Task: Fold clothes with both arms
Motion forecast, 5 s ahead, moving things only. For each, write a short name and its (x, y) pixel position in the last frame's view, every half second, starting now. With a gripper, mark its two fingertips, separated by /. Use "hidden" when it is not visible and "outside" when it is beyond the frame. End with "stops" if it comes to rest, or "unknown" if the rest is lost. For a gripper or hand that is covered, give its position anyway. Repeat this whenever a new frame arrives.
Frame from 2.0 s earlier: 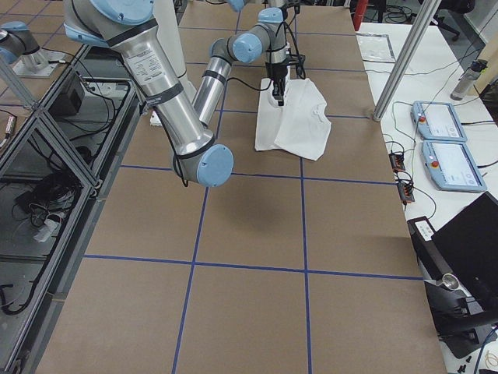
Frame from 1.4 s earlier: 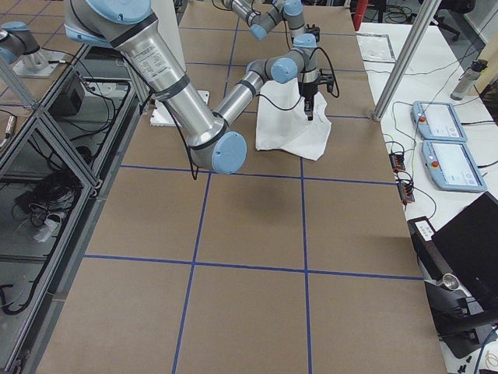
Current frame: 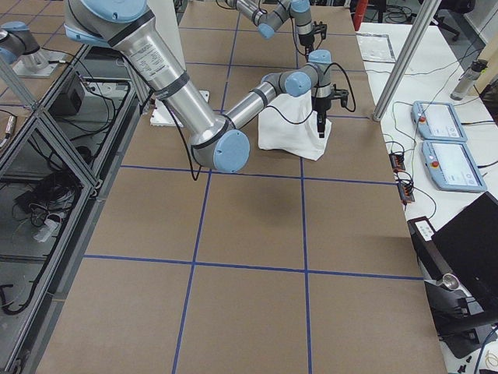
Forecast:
white shirt: (294, 118) (294, 118) (294, 118) (294, 118) (293, 117) (293, 116) (293, 107) (296, 94) (311, 86) stops
robot's left gripper: (312, 64)/(311, 68) (303, 60)/(301, 68) (281, 73)/(279, 80) (273, 78)/(271, 84) (268, 83)/(267, 87) (266, 84)/(266, 85) (268, 73)/(267, 74) (295, 56)/(295, 56) (325, 55)/(325, 55) (326, 50)/(324, 55) (323, 43)/(318, 52)
robot's right gripper: (322, 132)/(322, 138) (323, 125)/(323, 137) (322, 124)/(322, 136) (322, 123)/(322, 136) (321, 123)/(322, 136) (321, 123)/(322, 136) (321, 123)/(321, 136) (319, 122)/(319, 134) (315, 118)/(315, 130) (312, 111)/(311, 124) (313, 100)/(312, 112)

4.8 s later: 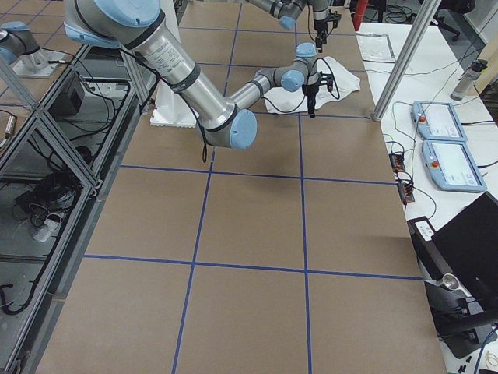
white shirt: (312, 87) (312, 87) (312, 87) (312, 87) (312, 87) (312, 87) (314, 90) (310, 96) (301, 106) (295, 109) (291, 111)
robot's right gripper: (314, 103)/(313, 115) (311, 98)/(311, 110) (310, 101)/(310, 109) (309, 104)/(310, 110) (308, 105)/(309, 111) (309, 107)/(309, 110) (313, 109)/(313, 109) (310, 119)/(311, 119) (284, 122)/(284, 123) (267, 123)/(267, 124) (277, 113)/(278, 121)

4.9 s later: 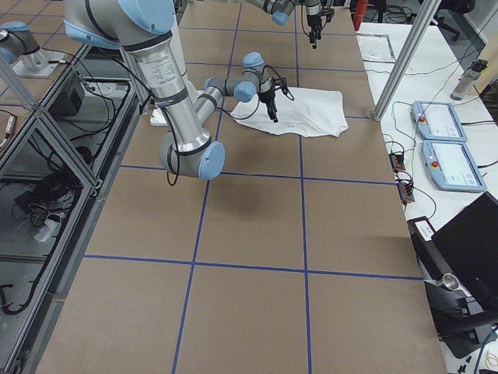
robot's left gripper: (319, 41)/(314, 50) (318, 41)/(314, 50) (318, 42)/(313, 50) (317, 42)/(313, 50) (317, 42)/(313, 50) (317, 42)/(313, 50) (317, 42)/(313, 50) (317, 42)/(313, 50) (309, 44)/(305, 51) (290, 51)/(288, 56) (284, 56)/(283, 60)
robot's right gripper: (273, 116)/(274, 123) (294, 102)/(294, 113) (298, 103)/(298, 112) (292, 109)/(292, 116) (291, 114)/(291, 117) (290, 119)/(290, 119) (290, 128)/(290, 129) (286, 114)/(288, 123) (273, 104)/(272, 118) (261, 99)/(259, 113) (259, 89)/(258, 105)

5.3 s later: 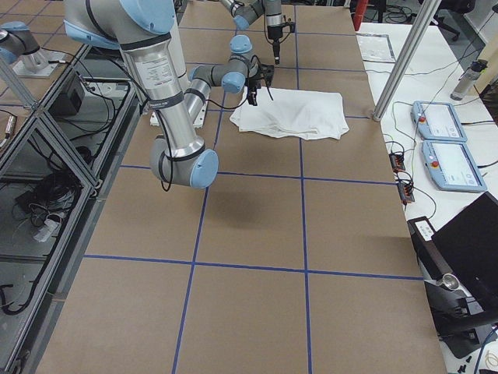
robot's left gripper: (277, 62)/(277, 66) (262, 73)/(262, 77) (254, 80)/(253, 85) (253, 85)/(252, 88) (250, 87)/(250, 90) stops
robot's right gripper: (259, 90)/(255, 106) (258, 91)/(254, 107) (258, 93)/(253, 109) (258, 94)/(253, 109) (258, 94)/(254, 110) (258, 95)/(253, 111) (255, 102)/(246, 117) (245, 111)/(233, 121) (247, 115)/(235, 122) (246, 118)/(234, 125) (245, 120)/(233, 127)

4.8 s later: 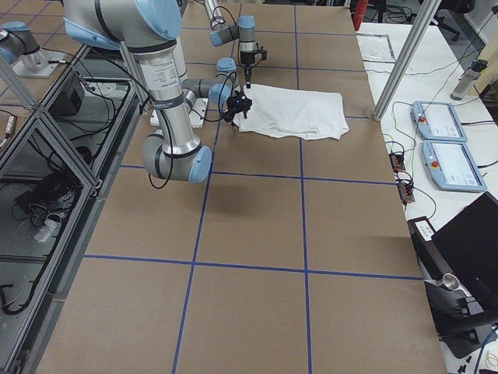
white shirt: (291, 113) (290, 113) (290, 112) (287, 112) (279, 111) (271, 110) (270, 110) (274, 110) stops
robot's left gripper: (249, 89)/(249, 90) (249, 89)/(249, 89) (249, 89)/(249, 89) (247, 85)/(247, 85) (234, 67)/(234, 67) (230, 59)/(230, 59) (255, 64)/(255, 64) (277, 72)/(277, 72) (290, 86)/(290, 86) (296, 78)/(295, 82) (300, 61)/(297, 68)
robot's right gripper: (245, 119)/(233, 126) (243, 121)/(234, 126) (239, 123)/(239, 123) (236, 118)/(236, 119) (222, 101)/(222, 102) (226, 96)/(225, 96) (256, 96)/(255, 96) (281, 105)/(281, 105) (291, 115)/(291, 116) (296, 114)/(293, 118) (291, 100)/(286, 111)

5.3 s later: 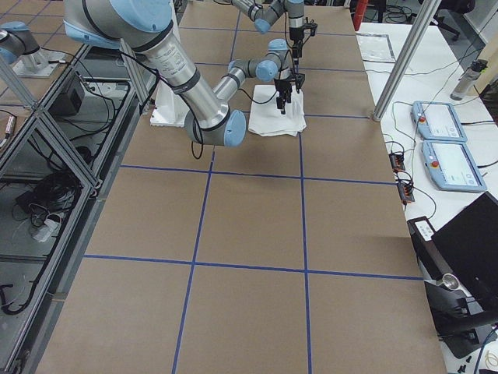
robot's left gripper: (300, 59)/(296, 66) (299, 58)/(296, 65) (298, 58)/(295, 64) (296, 60)/(293, 67) (288, 76)/(287, 84) (291, 83)/(290, 92) (295, 84)/(296, 94) (304, 80)/(304, 90) (309, 66)/(308, 75) (309, 35)/(305, 44) (310, 8)/(303, 17)
robot's right gripper: (289, 102)/(284, 113) (290, 110)/(285, 120) (301, 121)/(298, 129) (315, 119)/(315, 129) (320, 114)/(320, 125) (319, 114)/(319, 126) (319, 115)/(319, 126) (318, 116)/(318, 127) (321, 119)/(322, 132) (325, 132)/(331, 146) (319, 154)/(328, 172)

